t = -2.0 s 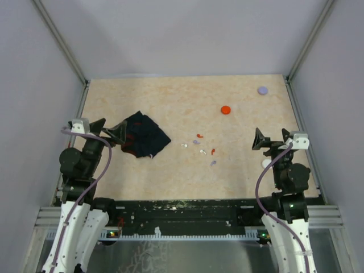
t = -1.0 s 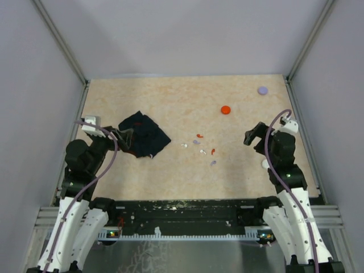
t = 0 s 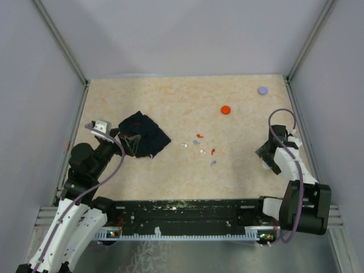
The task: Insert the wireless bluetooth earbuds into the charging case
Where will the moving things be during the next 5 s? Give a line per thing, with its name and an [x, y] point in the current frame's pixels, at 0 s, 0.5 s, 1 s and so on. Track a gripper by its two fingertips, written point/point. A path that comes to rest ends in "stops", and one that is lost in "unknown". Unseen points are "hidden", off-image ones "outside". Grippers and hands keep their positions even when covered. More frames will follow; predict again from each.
white round charging case: [267, 164] [264, 162] [260, 156] [260, 156] [255, 155] [245, 154] [225, 142] [208, 132] [197, 131] [194, 135] [192, 136]
robot's left gripper: [121, 129]/[140, 135] [121, 129]/[140, 135] [122, 129]/[140, 135] [123, 129]/[142, 136] [124, 129]/[142, 137] [131, 131]/[147, 140] [149, 135]/[161, 140] [168, 139]/[178, 142] [181, 138]/[193, 144] [187, 133]/[196, 139] [192, 134]/[194, 136]
robot's right gripper: [262, 158]/[274, 170] [254, 156]/[267, 167] [251, 147]/[266, 156] [252, 152]/[266, 157] [251, 153]/[263, 156] [241, 152]/[251, 154] [221, 139]/[230, 141] [205, 128]/[214, 130] [195, 127]/[202, 130] [192, 132]/[200, 135] [192, 130]/[199, 134]

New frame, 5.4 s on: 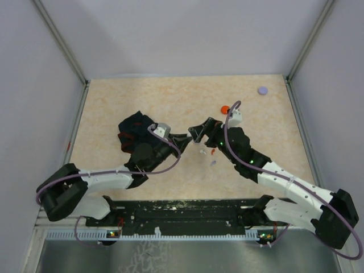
white round charging case: [191, 136] [182, 137] [182, 149] [183, 153] [183, 154] [184, 155] [184, 156] [185, 157] [185, 159] [183, 157] [178, 154]
robot's left gripper: [189, 135]/[191, 136] [176, 135]/[177, 136] [178, 148]/[179, 150] [179, 152]/[179, 155] [181, 151]/[181, 157] [182, 153]/[182, 159] [184, 156]/[184, 160] [184, 159]/[184, 163] [184, 161]/[184, 165] [179, 155]/[181, 159] [168, 151]/[170, 153]
robot's right gripper: [190, 128]/[205, 131] [186, 143]/[199, 130] [184, 158]/[188, 143] [184, 157]/[184, 151] [186, 155]/[186, 152] [187, 157]/[188, 154] [187, 158]/[187, 155] [186, 161]/[187, 152] [187, 157]/[189, 148] [187, 147]/[191, 138] [195, 146]/[201, 141]

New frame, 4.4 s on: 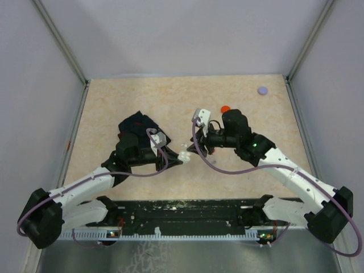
white round charging case: [184, 157] [179, 155] [173, 152] [172, 152] [173, 152] [172, 151] [172, 145] [173, 142] stops
robot's left gripper: [182, 158]/[183, 162] [168, 150]/[170, 153] [168, 152]/[171, 155] [170, 154]/[172, 157] [171, 154]/[173, 157] [170, 155]/[172, 158] [171, 148]/[173, 151] [173, 143]/[175, 146] stops
robot's right gripper: [187, 148]/[190, 140] [194, 144]/[199, 139] [200, 154]/[206, 150] [200, 152]/[205, 149] [201, 151]/[204, 149] [201, 144]/[204, 142] [192, 134]/[195, 132] [182, 134]/[184, 132] [172, 137]/[175, 134] [169, 140]/[172, 137] [168, 139]/[171, 137]

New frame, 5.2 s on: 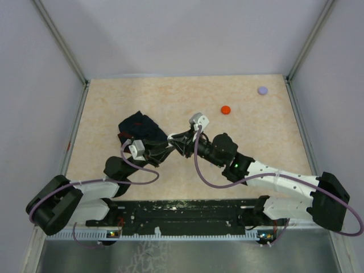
white round charging case: [172, 140] [172, 140] [173, 140] [172, 140] [169, 141] [160, 141] [153, 144] [151, 145] stops
white earbud: hidden hidden hidden hidden [170, 142] [161, 142] [155, 145] [152, 146] stops
robot's left gripper: [174, 143]/[176, 146] [175, 143]/[176, 147] [175, 143]/[176, 146] [174, 143]/[176, 146] [169, 144]/[171, 147] [155, 144]/[158, 146] [150, 148]/[154, 149] stops
robot's right gripper: [168, 139]/[171, 136] [169, 139]/[171, 137] [168, 141]/[171, 137] [168, 144]/[174, 138] [176, 137]/[182, 131] [184, 141]/[190, 137] [185, 151]/[190, 147] [185, 148]/[190, 143] [190, 141]/[196, 138] [186, 141]/[191, 137] [182, 143]/[187, 139]

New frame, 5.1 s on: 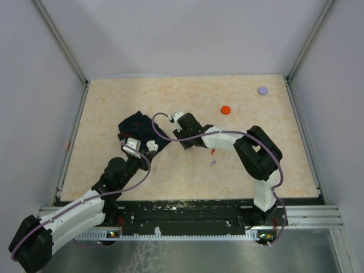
white round charging case: [152, 146] [153, 146] [155, 146] [157, 144] [160, 140] [163, 138] stops
white earbud: [153, 147] [154, 147] [156, 148] [158, 145] [161, 141] [164, 140] stops
robot's left gripper: [151, 149]/[155, 151] [153, 149]/[156, 151] [154, 151]/[157, 152] [156, 147]/[159, 149] [159, 142]/[162, 145] [163, 140]/[166, 144] stops
robot's right gripper: [183, 144]/[187, 140] [183, 144]/[186, 141] [184, 143]/[186, 141] [186, 144]/[188, 143] [183, 130]/[185, 128] [173, 130]/[174, 129] [168, 132]/[169, 130] [164, 136]/[166, 134] stops

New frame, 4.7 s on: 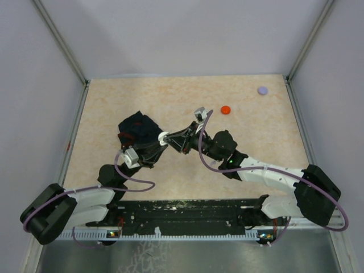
white round charging case: [164, 138] [163, 139] [165, 143] [168, 147] [169, 150] [170, 151] [172, 155] [175, 159] stops
robot's left gripper: [165, 140]/[167, 144] [164, 141]/[167, 144] [160, 142]/[163, 145] [168, 149]/[169, 153] [170, 153]/[172, 157] [170, 152]/[172, 155] [170, 156]/[172, 157] [173, 163]/[176, 163] [167, 162]/[176, 162] [152, 150]/[168, 152] [138, 137]/[156, 141]
robot's right gripper: [164, 138]/[166, 136] [165, 137]/[168, 134] [167, 140]/[173, 134] [168, 146]/[172, 137] [168, 153]/[170, 145] [172, 149]/[175, 140] [186, 148]/[196, 143] [192, 152]/[203, 147] [191, 155]/[206, 150] [194, 142]/[211, 137] [215, 118]/[232, 118]

